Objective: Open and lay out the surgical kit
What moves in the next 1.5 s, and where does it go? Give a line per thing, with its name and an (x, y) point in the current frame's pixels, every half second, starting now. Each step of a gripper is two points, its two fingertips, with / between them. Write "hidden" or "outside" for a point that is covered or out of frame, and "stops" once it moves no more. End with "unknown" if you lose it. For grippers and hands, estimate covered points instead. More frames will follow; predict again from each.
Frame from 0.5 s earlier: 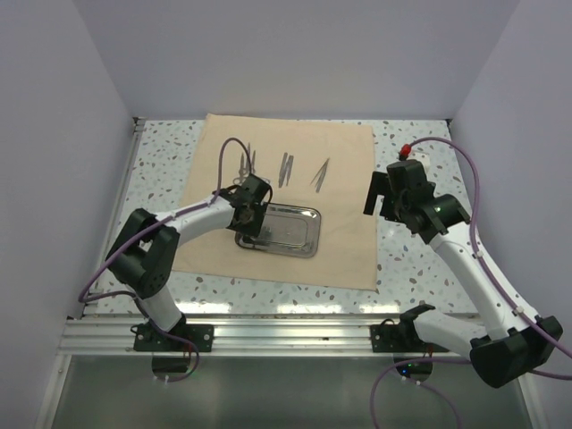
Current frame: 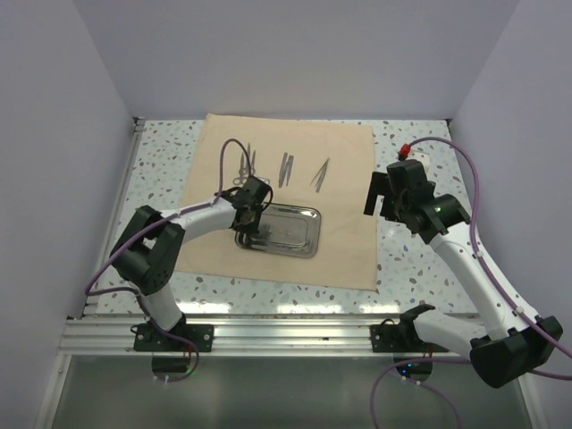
thin metal instrument: (266, 242) (272, 186) (297, 177) (314, 173)
robot's left gripper: (249, 231)/(249, 231) (272, 185)/(272, 185) (318, 167)/(318, 167) (310, 162)/(325, 164)
robot's right gripper: (371, 205)/(405, 211) (372, 205)/(406, 211) (380, 214)/(415, 220) (385, 217)/(421, 224)

